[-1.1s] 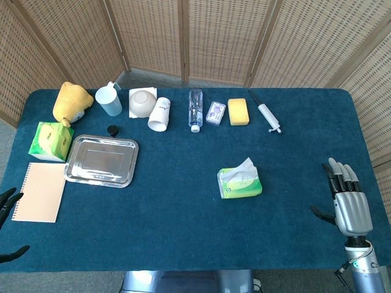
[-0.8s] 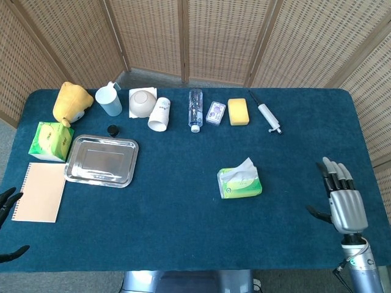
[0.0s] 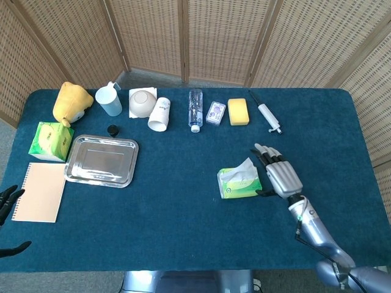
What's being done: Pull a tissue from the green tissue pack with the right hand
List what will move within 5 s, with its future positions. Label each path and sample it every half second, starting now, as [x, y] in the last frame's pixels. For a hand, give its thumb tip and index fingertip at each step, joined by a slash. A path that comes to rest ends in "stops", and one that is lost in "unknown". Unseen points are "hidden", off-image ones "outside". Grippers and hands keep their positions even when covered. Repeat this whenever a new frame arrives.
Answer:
green soft tissue pack: [240, 183] [240, 183] [240, 183] [232, 186] [227, 186] [232, 181] [221, 191] [219, 193] stops
white tissue sheet: [241, 172] [241, 172] [241, 174] [239, 178] [238, 181] [241, 172] [242, 167] [239, 180] [232, 202] [231, 215] [234, 230]
left robot hand: [31, 242]/[24, 190] [32, 240]/[27, 189] [34, 240]/[28, 189] [34, 241]/[29, 190] [35, 242]/[31, 191] [36, 242]/[33, 191] [37, 243]/[34, 192] [38, 244]/[36, 193] [41, 245]/[39, 194] stops
right robot hand: [256, 191]/[250, 150] [247, 177]/[241, 149] [245, 175]/[246, 170] [246, 181]/[244, 171] [244, 185]/[242, 174] [248, 174]/[247, 163] [253, 170]/[252, 158] [253, 191]/[248, 180] [248, 225]/[240, 215] [245, 238]/[238, 229] [259, 244]/[238, 219]

